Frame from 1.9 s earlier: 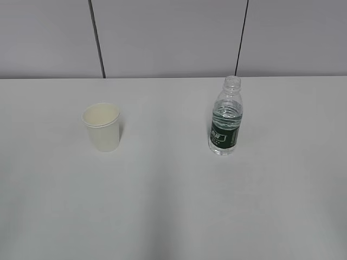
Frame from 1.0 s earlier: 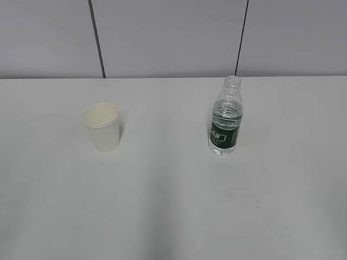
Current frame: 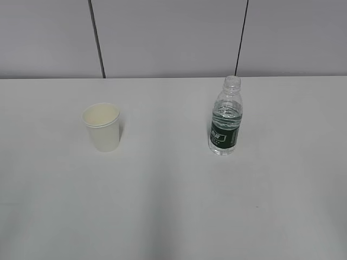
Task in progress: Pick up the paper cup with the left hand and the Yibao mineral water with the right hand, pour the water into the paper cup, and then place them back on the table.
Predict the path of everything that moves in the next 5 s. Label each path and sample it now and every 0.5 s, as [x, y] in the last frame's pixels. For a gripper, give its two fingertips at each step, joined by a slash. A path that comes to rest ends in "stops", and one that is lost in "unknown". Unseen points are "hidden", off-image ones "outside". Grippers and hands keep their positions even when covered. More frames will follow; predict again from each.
robot's left gripper: outside outside outside outside outside outside/[11, 85] outside/[27, 98] outside/[18, 126] [38, 139]/[61, 147] [52, 165]/[72, 172] [56, 169]/[75, 176]

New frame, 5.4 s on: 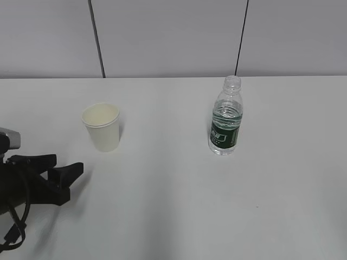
white paper cup: [102, 127] [102, 127] [102, 127] [102, 127] [102, 126] [101, 126] [100, 125] [100, 125] [104, 126] [109, 126] [111, 121]
robot's left gripper: [59, 161]/[78, 167] [67, 129]/[92, 138] [81, 131]/[106, 138] [92, 127]/[115, 133] [93, 124]/[115, 130] [94, 122]/[115, 128] [96, 123]/[113, 127] [96, 123]/[113, 127] [102, 125]/[117, 130] [107, 124]/[122, 131] [109, 117]/[124, 124]

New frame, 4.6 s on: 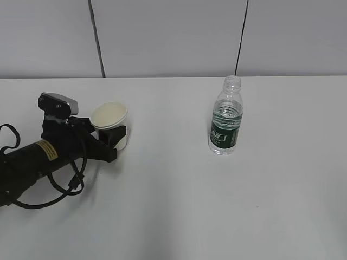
robot's right gripper: outside outside outside outside outside outside outside [321, 59]/[346, 54] [295, 104]/[316, 100] [281, 128]/[300, 123] [270, 134]/[297, 124]

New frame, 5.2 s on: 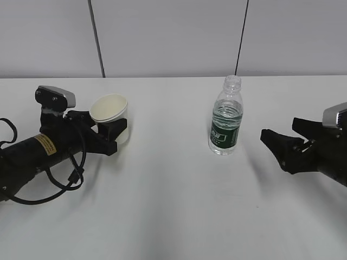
white paper cup: [111, 119] [111, 119] [111, 119] [111, 119] [111, 119] [111, 119] [111, 119] [114, 121] [127, 128] [144, 136] [150, 139]
robot's left gripper: [108, 117]/[123, 123] [108, 117]/[123, 123] [108, 117]/[123, 123] [108, 117]/[123, 123] [108, 117]/[123, 123] [108, 117]/[123, 123] [108, 117]/[123, 123] [110, 118]/[125, 125] [122, 124]/[135, 132] [142, 133]/[155, 142] [148, 136]/[161, 146]
robot's right gripper: [265, 135]/[292, 125] [254, 132]/[278, 122] [247, 133]/[270, 123] [222, 135]/[243, 124] [215, 121]/[237, 111] [211, 125]/[231, 115] [212, 123]/[228, 115] stops

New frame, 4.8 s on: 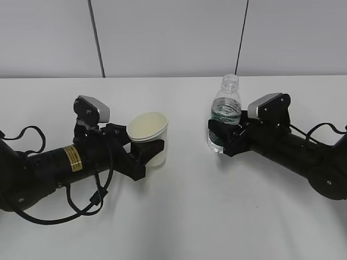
white paper cup: [149, 139] [151, 140] [153, 142] [160, 145] [171, 144] [180, 136] [183, 132] [186, 133] stops
clear water bottle with green label: [225, 116] [225, 113] [226, 106] [226, 101] [225, 97] [225, 93] [225, 91] [225, 91] [225, 92] [225, 90] [225, 88]
robot's left gripper: [147, 135]/[160, 145] [149, 136]/[162, 145] [152, 137]/[164, 146] [156, 142]/[167, 153] [175, 139]/[186, 152] [179, 132]/[190, 144] [183, 126]/[194, 138] [187, 129]/[198, 142] stops
robot's right gripper: [212, 124]/[227, 115] [212, 123]/[227, 112] [214, 113]/[229, 101] [216, 114]/[230, 99] [214, 109]/[227, 91] [214, 107]/[226, 87] [214, 105]/[224, 83] [214, 102]/[224, 79] [214, 101]/[222, 77] [215, 101]/[220, 77] [217, 94]/[222, 69]

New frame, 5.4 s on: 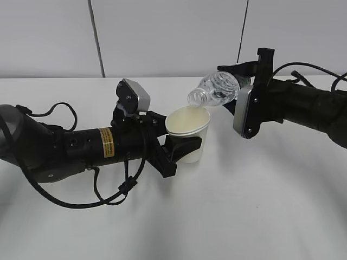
white paper cup: [188, 134] [189, 135] [190, 136] [190, 137] [191, 139] [191, 139] [191, 140] [191, 140] [190, 139] [189, 137] [189, 135]
clear water bottle with green label: [224, 87] [225, 85] [226, 84] [226, 83] [226, 83] [226, 83] [226, 83] [226, 83] [227, 80] [229, 77] [230, 75]
robot's left gripper: [186, 129]/[198, 142] [187, 130]/[198, 142] [188, 131]/[199, 144] [189, 133]/[200, 146] [190, 134]/[200, 147] [190, 134]/[200, 147] [189, 135]/[200, 147] [189, 135]/[200, 148] [189, 135]/[200, 148] [188, 133]/[199, 146] [187, 130]/[198, 142]
robot's right gripper: [217, 93]/[221, 69] [219, 92]/[222, 67] [221, 90]/[223, 66] [221, 90]/[223, 66] [222, 89]/[224, 65] [222, 89]/[224, 65] [222, 89]/[224, 65] [222, 88]/[224, 65] [222, 89]/[225, 66] [219, 91]/[226, 66] [221, 83]/[236, 64]

